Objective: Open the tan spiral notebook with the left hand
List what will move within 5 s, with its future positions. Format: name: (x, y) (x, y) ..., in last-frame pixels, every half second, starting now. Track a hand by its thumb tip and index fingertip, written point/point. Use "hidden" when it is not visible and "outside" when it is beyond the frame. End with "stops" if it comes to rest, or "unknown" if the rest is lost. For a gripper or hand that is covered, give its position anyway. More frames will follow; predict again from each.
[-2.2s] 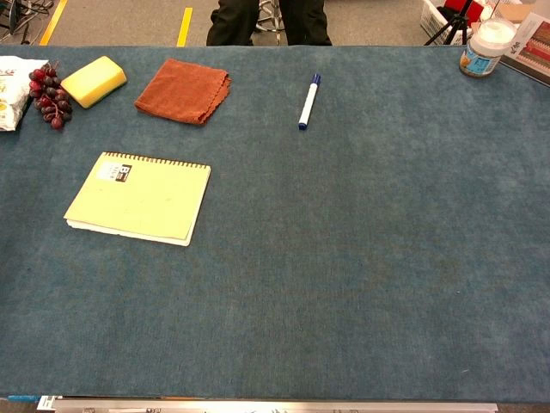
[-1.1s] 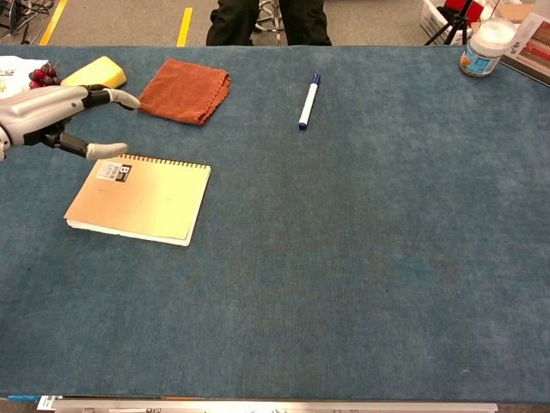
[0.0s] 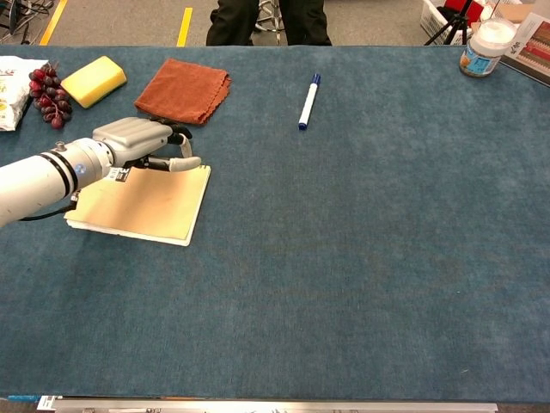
tan spiral notebook: (141, 198) (136, 206) (123, 220) (117, 226) (117, 226) (117, 226) (117, 226) (121, 225) (141, 222) (174, 215) (190, 211)
five-fingered robot hand: (199, 161)/(189, 158) (197, 176)/(186, 172) (182, 195)/(173, 189) (142, 212)/(153, 176) (64, 218)/(105, 154) (41, 226)/(88, 161) (38, 231)/(83, 169) (49, 224)/(92, 163) (81, 208)/(126, 149) (128, 193)/(175, 134) (159, 183)/(208, 122)

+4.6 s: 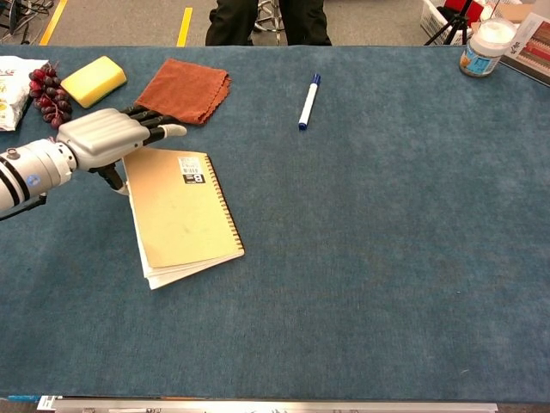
tan spiral notebook: (181, 213) (192, 210) (199, 207) (208, 205) (234, 204) (240, 207) stops
five-fingered robot hand: (137, 190)/(186, 132) (165, 181)/(213, 120) (189, 175)/(237, 108) (216, 173)/(264, 100) (244, 178)/(294, 106) (265, 196)/(318, 128) (292, 226)/(350, 162) (302, 256)/(361, 196) (306, 258)/(364, 196) (217, 215)/(272, 158) (143, 204)/(191, 136)

